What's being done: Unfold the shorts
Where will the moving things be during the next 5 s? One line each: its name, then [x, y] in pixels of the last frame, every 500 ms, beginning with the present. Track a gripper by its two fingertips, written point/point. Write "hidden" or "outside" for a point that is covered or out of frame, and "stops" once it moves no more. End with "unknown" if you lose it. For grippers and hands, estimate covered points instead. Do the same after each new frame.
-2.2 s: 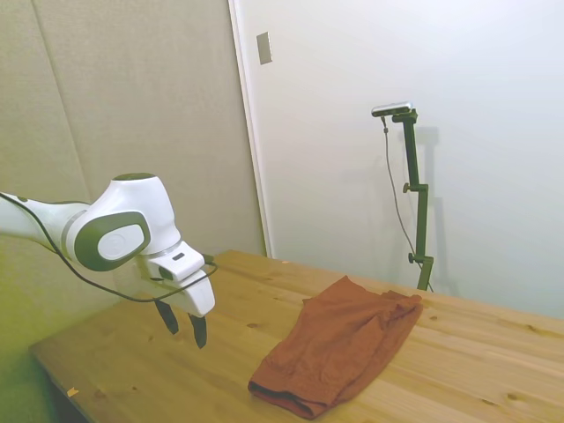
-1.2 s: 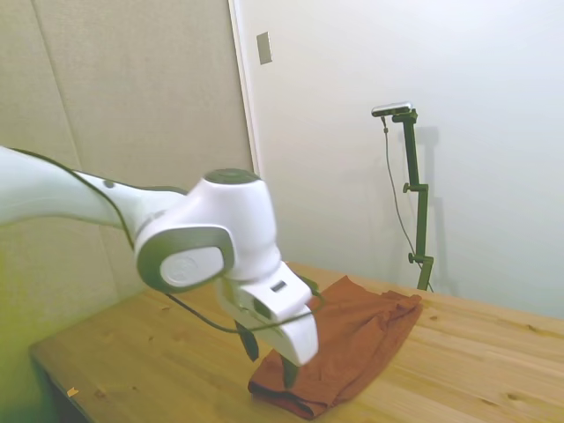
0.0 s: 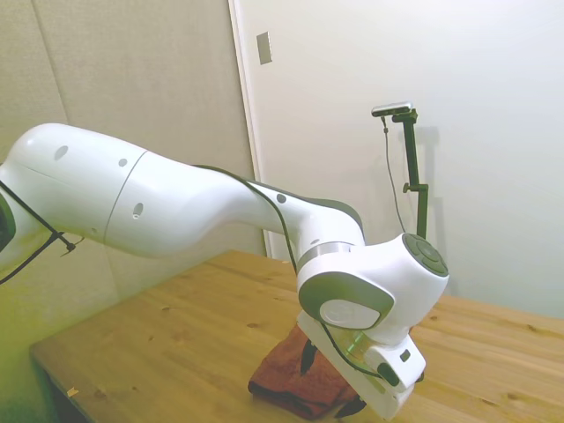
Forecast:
rust-orange shorts: [336, 346] [336, 346] [335, 346] [334, 345] [328, 344] [320, 343] [312, 344] stops
gripper: [339, 415]/[307, 376] [335, 413]/[308, 380] [326, 403]/[314, 389] [321, 391]/[320, 390] [287, 333]/[287, 333] [236, 314]/[236, 314] [205, 329]/[205, 329] [215, 328]/[205, 325] [309, 299]/[287, 289] [348, 309]/[328, 295] [373, 322]/[354, 306]

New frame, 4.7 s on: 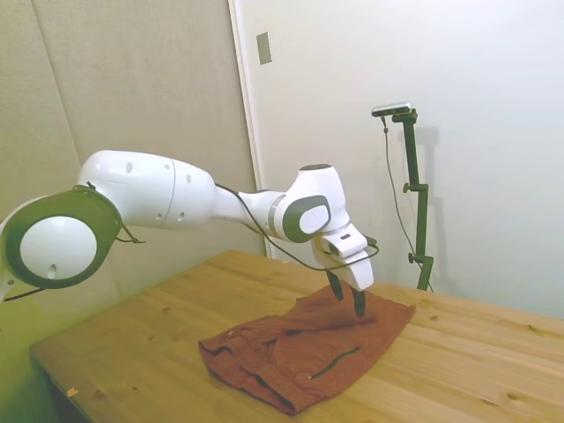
gripper: [361, 313]/[342, 298] [376, 321]/[357, 305] [372, 324]/[353, 308] [371, 318]/[358, 307] [364, 317]/[359, 312] [342, 292]/[342, 292] [298, 273]/[298, 273] [278, 262]/[278, 262] [270, 263]/[270, 263] [266, 261]/[266, 261] [260, 255]/[259, 255]

